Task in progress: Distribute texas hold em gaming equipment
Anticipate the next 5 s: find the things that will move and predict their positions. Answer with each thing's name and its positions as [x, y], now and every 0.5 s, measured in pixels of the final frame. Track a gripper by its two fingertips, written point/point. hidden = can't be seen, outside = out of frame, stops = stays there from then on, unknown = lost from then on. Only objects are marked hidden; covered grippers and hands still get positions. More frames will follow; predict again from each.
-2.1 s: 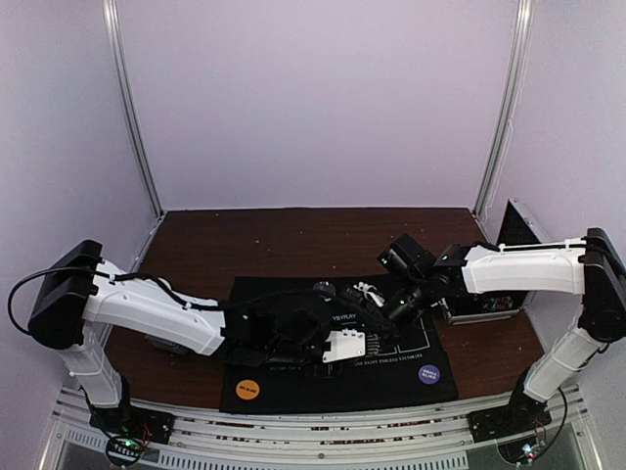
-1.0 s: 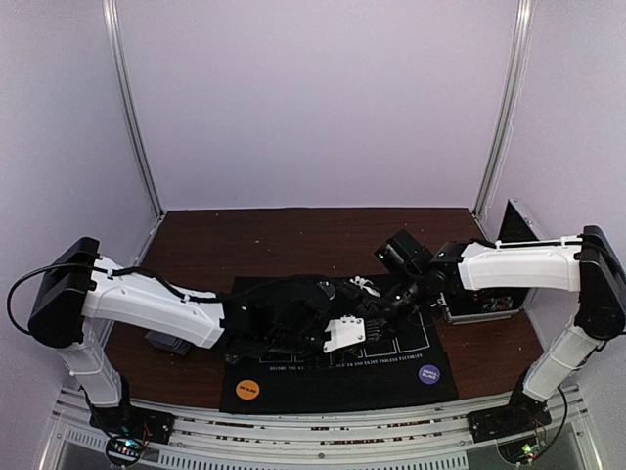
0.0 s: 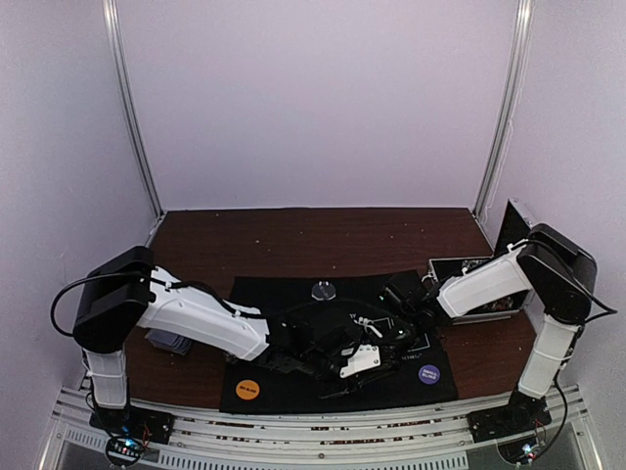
green poker chip stack: hidden hidden hidden hidden hidden [355, 382] [351, 384] [344, 387] stops
left gripper: [360, 389]/[358, 372] [359, 389]/[357, 373] [360, 388]/[358, 373] [362, 388]/[360, 372] [364, 387]/[361, 370] [360, 388]/[358, 372] [350, 390]/[351, 374] [344, 392]/[345, 377] stops
right gripper: [358, 364]/[366, 379] [357, 366]/[365, 380] [358, 366]/[366, 381] [360, 365]/[368, 380] [361, 364]/[370, 380] [365, 362]/[375, 380] [373, 355]/[382, 373] [385, 341]/[396, 359] [393, 331]/[408, 347] stops

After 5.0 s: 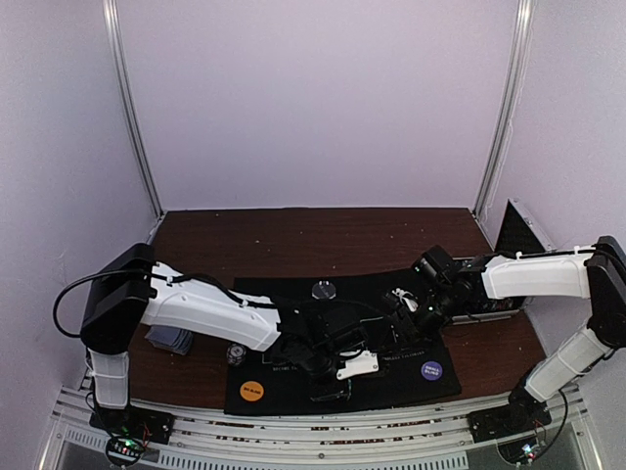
green poker chip stack: [341, 390] [341, 390] [340, 390] [339, 390] [339, 390] [339, 390] [339, 390] hidden hidden hidden [396, 375]
left gripper: [344, 397]/[343, 379] [345, 398]/[343, 379] [351, 395]/[347, 375] [354, 388]/[347, 366] [264, 317]/[281, 305] [245, 326]/[263, 314] [246, 330]/[265, 318] [246, 330]/[265, 318] [246, 330]/[264, 318] stops
right gripper: [394, 331]/[410, 347] [394, 329]/[410, 345] [396, 322]/[414, 336] [401, 314]/[421, 325] [353, 350]/[389, 346] [319, 403]/[352, 391] [330, 408]/[352, 392] [339, 405]/[355, 390] [364, 398]/[379, 384] [388, 389]/[403, 375] [388, 389]/[411, 376]

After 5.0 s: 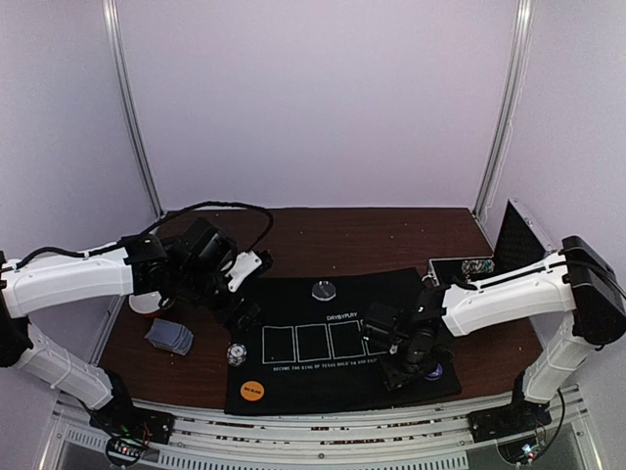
blue-backed card deck: [169, 337] [169, 337] [169, 337] [169, 337] [169, 337] [170, 337] [171, 337] [174, 338] [181, 341] stops
left gripper: [242, 329]/[259, 316] [224, 323]/[243, 308] [190, 302]/[202, 287] [154, 314]/[163, 298] [133, 327]/[146, 312] [124, 339]/[139, 320] [130, 344]/[146, 321] [142, 343]/[160, 321] [161, 334]/[181, 319] [174, 317]/[190, 304] [192, 303]/[201, 294]
right gripper: [388, 389]/[412, 376] [369, 364]/[404, 354] [373, 328]/[405, 319] [381, 327]/[411, 315] [388, 327]/[416, 315] [391, 326]/[418, 313] stops

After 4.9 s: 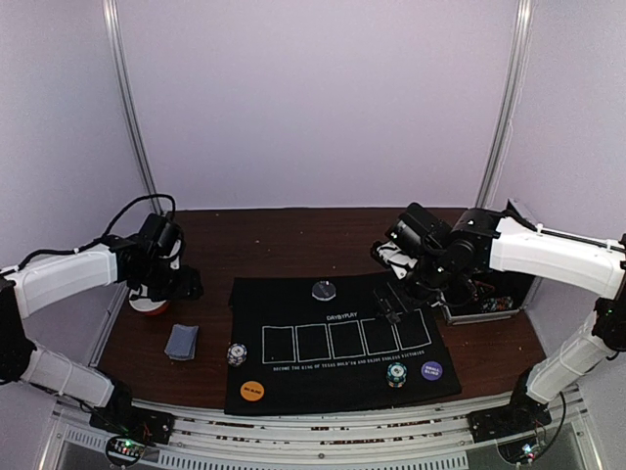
blue-backed card deck: [182, 342] [182, 342] [182, 342] [185, 343] [187, 344] [194, 328] [217, 294] [273, 314] [283, 310] stops
left gripper: [194, 299]/[202, 288] [175, 340]/[196, 342] [169, 346]/[200, 350] [172, 347]/[202, 350] [174, 347]/[202, 349] [183, 330]/[209, 333] [211, 296]/[232, 299] [263, 331]/[279, 317] [271, 328]/[285, 312] stops
right gripper: [393, 323]/[420, 310] [393, 323]/[420, 310] [393, 323]/[420, 310] [394, 324]/[420, 310] [395, 324]/[421, 310] [396, 316]/[420, 303] [387, 295]/[405, 286] [327, 273]/[341, 276] [300, 288]/[308, 299] [287, 295]/[292, 310] [282, 298]/[286, 313]

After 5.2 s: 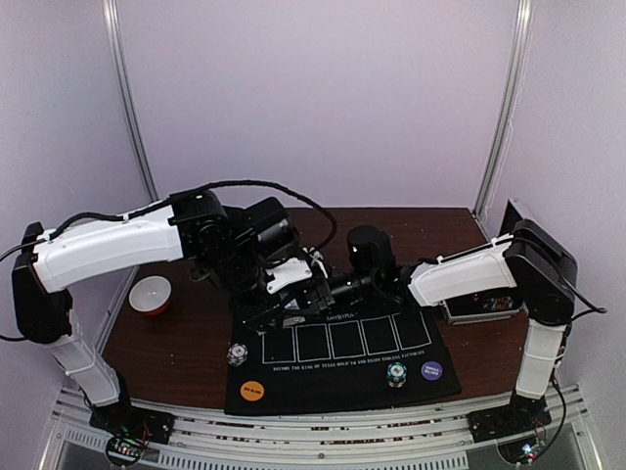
left gripper: [272, 326]/[287, 311] [274, 339]/[287, 323] [271, 338]/[285, 321] [269, 334]/[283, 318] [268, 331]/[282, 317] stops
right gripper: [280, 299]/[284, 314] [282, 303]/[285, 318] [280, 301]/[283, 315] [279, 299]/[282, 314] [279, 300]/[282, 314] [283, 299]/[286, 312] [288, 294]/[292, 305] [293, 291]/[297, 302] [297, 289]/[302, 300] [292, 294]/[296, 304] [294, 298]/[297, 302]

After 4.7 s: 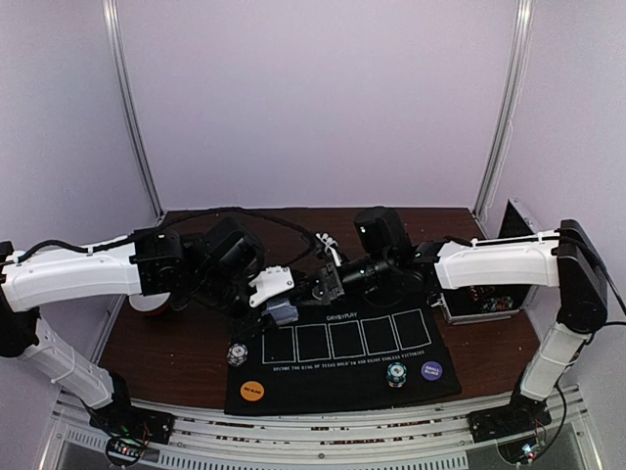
blue-backed card deck: [280, 311] [277, 312] [275, 312] [273, 308] [268, 300] [261, 290] [251, 281] [245, 275] [241, 272] [237, 267] [233, 262]
blue-backed playing card: [280, 308] [282, 307] [290, 297] [314, 268] [335, 275] [336, 308] [302, 363] [264, 377] [243, 374] [220, 366] [199, 358]
left gripper: [264, 329]/[277, 313] [263, 330]/[275, 314] [261, 329]/[273, 314] [258, 327]/[271, 311] [254, 319]/[267, 303] [248, 310]/[261, 294] [240, 302]/[253, 287] [235, 297]/[247, 282] [231, 294]/[243, 279] [227, 289]/[240, 274] [224, 285]/[237, 269]
right gripper: [291, 299]/[294, 304] [296, 297]/[298, 301] [306, 286]/[308, 290] [331, 260]/[333, 264] [354, 267]/[356, 271] [355, 298]/[357, 302] [319, 350]/[321, 354] [281, 365]/[283, 369] [259, 362]/[261, 366] [234, 358]/[236, 363] [210, 354]/[212, 359]

